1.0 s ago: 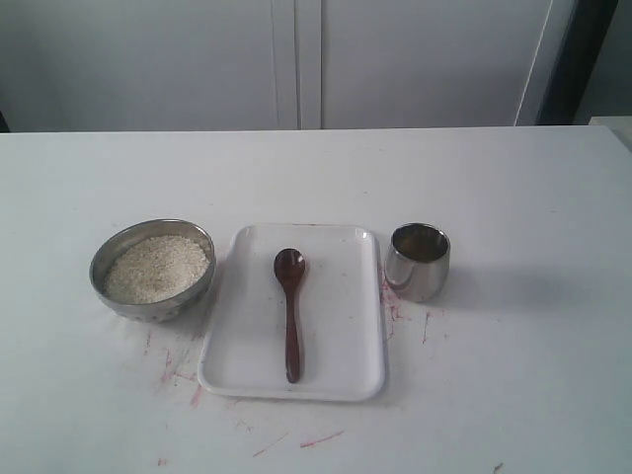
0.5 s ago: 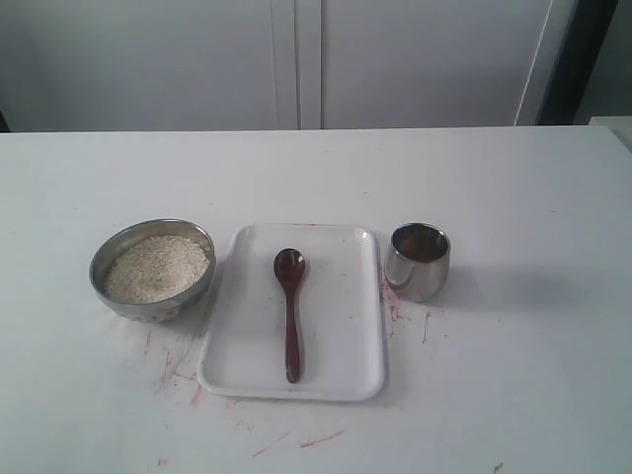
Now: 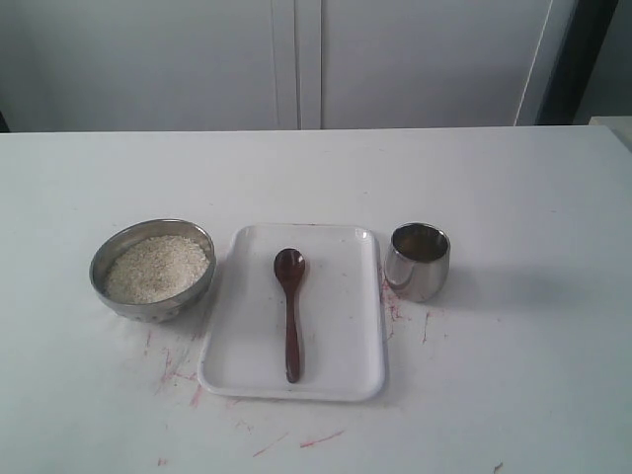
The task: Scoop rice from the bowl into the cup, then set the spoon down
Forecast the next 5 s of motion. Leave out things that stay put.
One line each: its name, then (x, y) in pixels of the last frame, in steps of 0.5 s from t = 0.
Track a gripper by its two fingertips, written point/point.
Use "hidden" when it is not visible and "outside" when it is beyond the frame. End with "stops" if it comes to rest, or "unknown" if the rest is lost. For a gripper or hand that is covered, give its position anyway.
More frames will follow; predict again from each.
robot's right gripper: outside outside outside (606, 365)/(606, 365) (566, 402)/(566, 402) (560, 411)/(560, 411) (561, 410)/(561, 410) outside outside outside outside

